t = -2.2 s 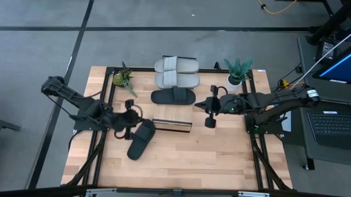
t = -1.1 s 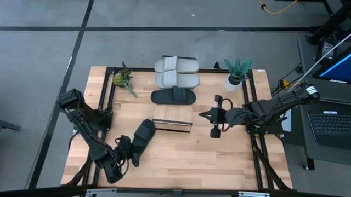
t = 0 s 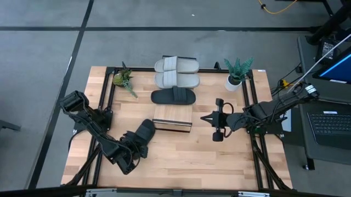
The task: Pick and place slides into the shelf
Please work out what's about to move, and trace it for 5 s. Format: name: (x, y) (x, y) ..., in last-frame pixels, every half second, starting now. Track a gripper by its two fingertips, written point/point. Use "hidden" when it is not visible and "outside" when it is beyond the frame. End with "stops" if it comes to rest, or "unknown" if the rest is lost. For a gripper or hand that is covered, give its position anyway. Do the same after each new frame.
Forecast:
robot's left gripper: (144, 143)/(144, 143) (143, 142)/(147, 144) (147, 139)/(152, 141) (147, 140)/(152, 141) (137, 144)/(142, 146) (135, 144)/(140, 145) (139, 142)/(144, 143) (140, 141)/(145, 142) (141, 140)/(146, 141) (143, 138)/(147, 139) (146, 141)/(146, 141)

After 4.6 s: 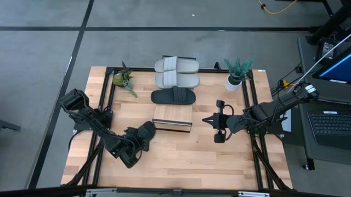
black slide sandal: (139, 138) (138, 141) (132, 146) (141, 147) (150, 132) (162, 117) (172, 111) (176, 108) (175, 109) stops
robot's left gripper: (144, 138)/(147, 139) (145, 142)/(146, 142) (142, 148)/(142, 148) (148, 155)/(148, 155) (156, 139)/(156, 139) (166, 125)/(166, 125) (178, 115)/(178, 115) (180, 118)/(180, 118) stops
robot's right gripper: (203, 120)/(203, 120) (204, 122)/(204, 122) (203, 122)/(203, 122) (203, 122)/(203, 122) (202, 124)/(202, 123) (202, 124)/(202, 124) (203, 130)/(203, 130) stops

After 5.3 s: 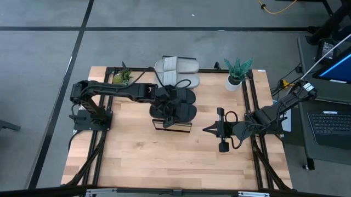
robot's left gripper: (179, 119)/(179, 120) (180, 117)/(180, 119) (179, 115)/(180, 118) (175, 113)/(176, 117) (171, 109)/(172, 114) (164, 98)/(164, 100) (163, 104)/(163, 104) (149, 109)/(149, 109) (139, 109)/(139, 109) (139, 114)/(139, 114) (139, 113)/(139, 114)
robot's right gripper: (203, 130)/(203, 130) (203, 130)/(203, 130) (203, 130)/(203, 130) (203, 130)/(203, 130) (203, 130)/(203, 130) (207, 119)/(207, 119) (211, 116)/(211, 116) (209, 126)/(209, 126) (212, 127)/(212, 126) (212, 114)/(212, 114) (211, 111)/(211, 111)

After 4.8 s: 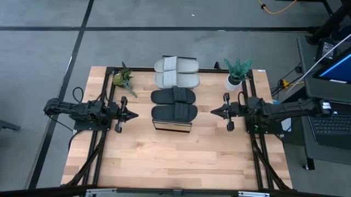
robot's left gripper: (139, 116)/(139, 116) (139, 107)/(139, 107) (139, 98)/(139, 98) stops
robot's right gripper: (211, 112)/(211, 112) (211, 106)/(211, 106) (213, 99)/(213, 99) (214, 99)/(214, 98) (213, 102)/(213, 101) (213, 106)/(213, 105) (221, 119)/(221, 119) (224, 125)/(224, 124) stops

